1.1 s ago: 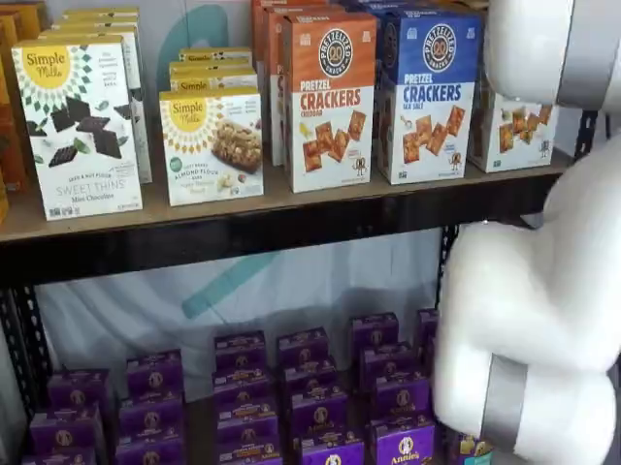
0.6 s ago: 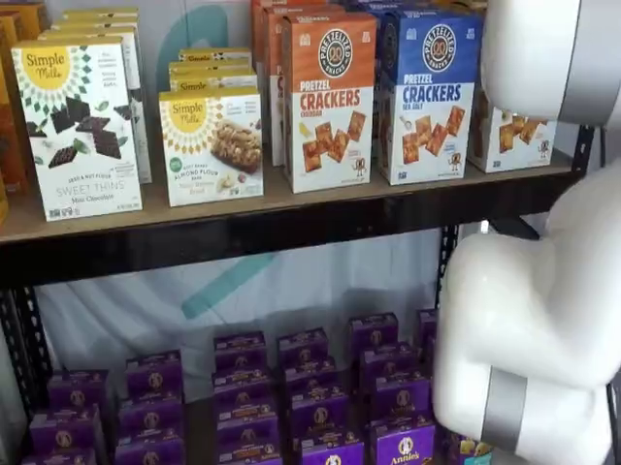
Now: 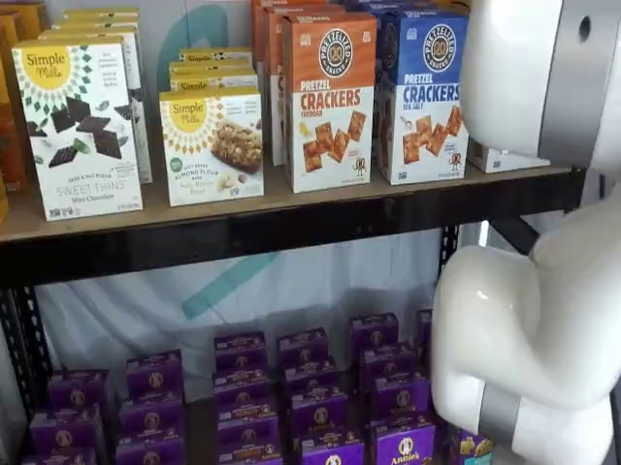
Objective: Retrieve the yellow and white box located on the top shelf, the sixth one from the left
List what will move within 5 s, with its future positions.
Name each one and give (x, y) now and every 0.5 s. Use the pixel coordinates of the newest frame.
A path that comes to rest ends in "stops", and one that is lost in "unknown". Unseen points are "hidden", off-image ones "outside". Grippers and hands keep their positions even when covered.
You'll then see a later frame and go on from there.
yellow and white pretzel crackers box: (520, 91) (520, 91) (520, 91) (520, 91) (520, 91) (521, 91) (525, 92) (527, 94) (529, 96) (532, 93) (535, 91)

